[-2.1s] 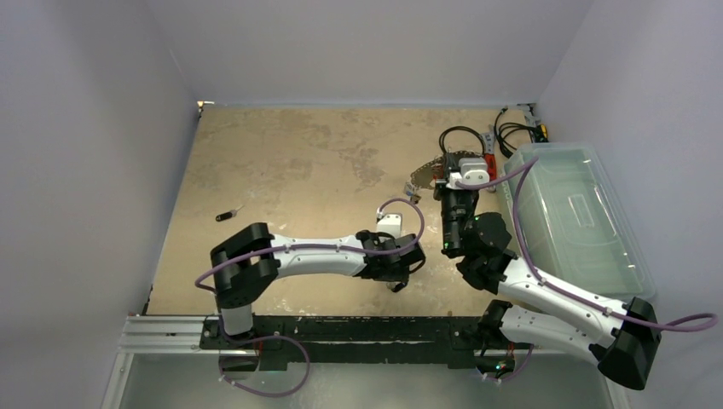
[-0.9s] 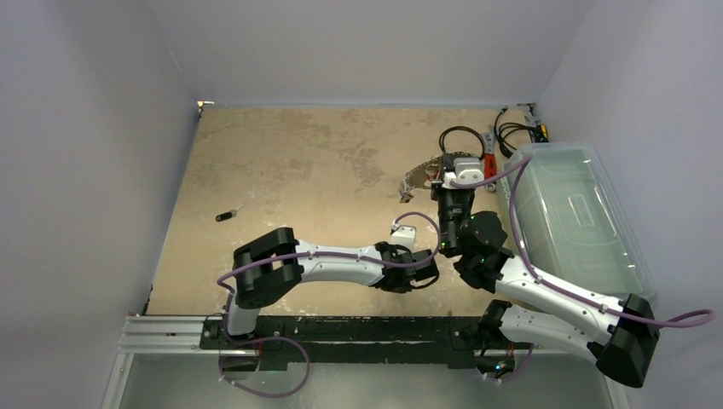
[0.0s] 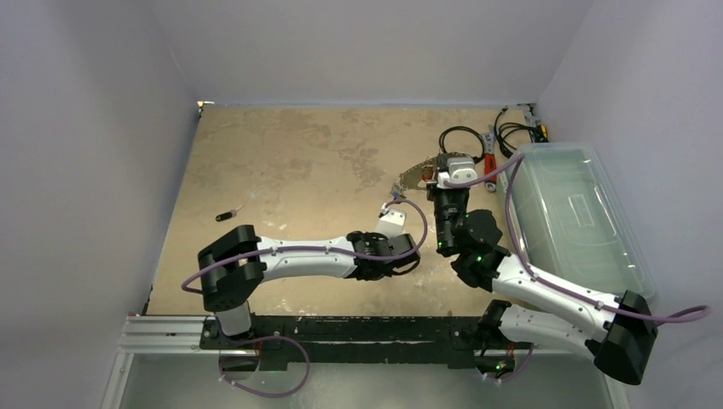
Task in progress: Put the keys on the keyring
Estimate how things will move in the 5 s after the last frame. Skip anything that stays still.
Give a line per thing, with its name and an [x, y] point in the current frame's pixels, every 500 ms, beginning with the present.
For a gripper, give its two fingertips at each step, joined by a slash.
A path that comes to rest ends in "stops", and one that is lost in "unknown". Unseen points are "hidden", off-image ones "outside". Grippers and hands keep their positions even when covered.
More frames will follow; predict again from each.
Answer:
large metal keyring plate with small rings: [433, 172] [433, 171] [431, 171] [429, 172] [427, 172] [426, 172] [426, 172] [426, 172] [423, 173] [420, 174] [413, 175]
small black-headed key: hidden hidden hidden hidden hidden hidden hidden [373, 274] [373, 273] [368, 271] [355, 260]
robot's left gripper: [376, 260]/[378, 261] [368, 259]/[369, 260] [367, 263]/[373, 265] [365, 261]/[375, 264] [365, 257]/[377, 265] [366, 258]/[375, 264] [366, 259]/[372, 264] [364, 260]/[369, 264] [368, 262]/[370, 263] [365, 257]/[366, 258] [357, 237]/[359, 238]
robot's right gripper: [441, 152]/[441, 152] [434, 154]/[434, 154] [431, 154]/[431, 154] [430, 155]/[430, 155] [429, 155]/[429, 155] [429, 155]/[429, 155] [427, 155]/[427, 155] [427, 155]/[427, 155] [426, 156]/[426, 156] [425, 157]/[425, 157] [418, 155]/[418, 155]

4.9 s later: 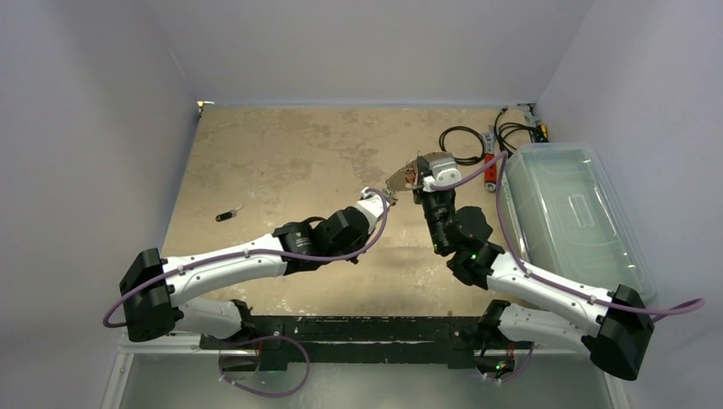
large metal keyring plate with small rings: [415, 174] [401, 178] [365, 209] [350, 238] [345, 247] [338, 252] [339, 255] [341, 257] stops
small black-headed key: [355, 260] hidden [315, 220] [316, 227] [329, 238] [331, 248] stops
robot's left gripper: [360, 240]/[361, 241] [329, 213]/[331, 214] [316, 215]/[318, 216] [315, 219]/[316, 221] [331, 233]/[332, 235] [331, 242]/[331, 244] [332, 250]/[333, 252] stops
robot's right gripper: [419, 155]/[419, 155] [402, 160]/[402, 160] [364, 192]/[364, 192] [345, 227]/[345, 227] [342, 235]/[342, 235] [339, 246]/[339, 246] stops

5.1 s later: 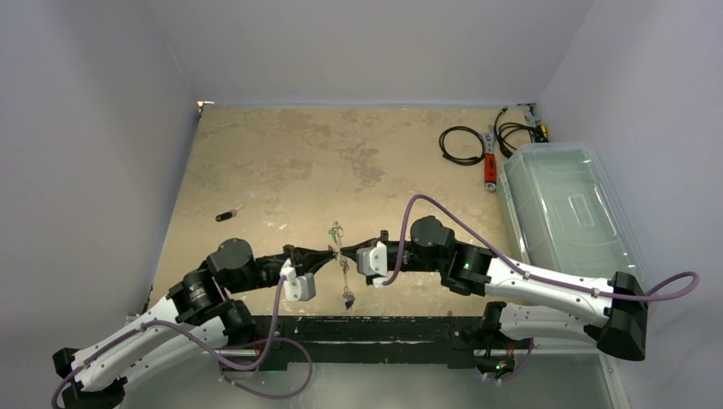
robot's left gripper: [335, 253]/[335, 256] [335, 253]/[335, 255] [335, 252]/[335, 254] [332, 244]/[334, 257] stops

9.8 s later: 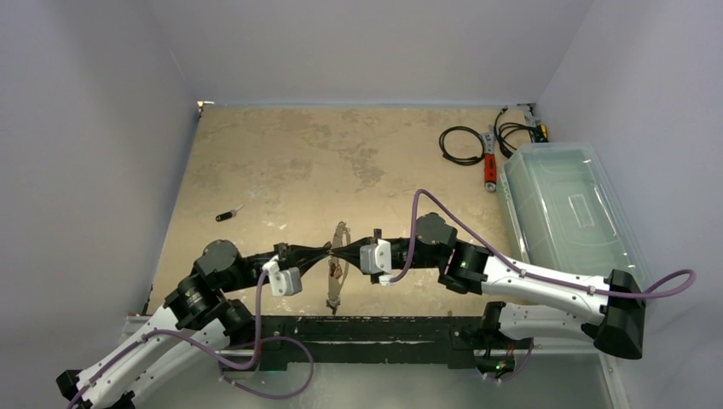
robot's right gripper: [331, 252]/[331, 252] [329, 246]/[329, 244] [330, 243]/[330, 243] [336, 246]/[336, 246] [335, 244]/[335, 244] [334, 246]/[334, 246] [335, 250]/[335, 250] [335, 250]/[335, 250] [331, 246]/[331, 241] [332, 248]/[333, 235] [331, 250]/[331, 243]

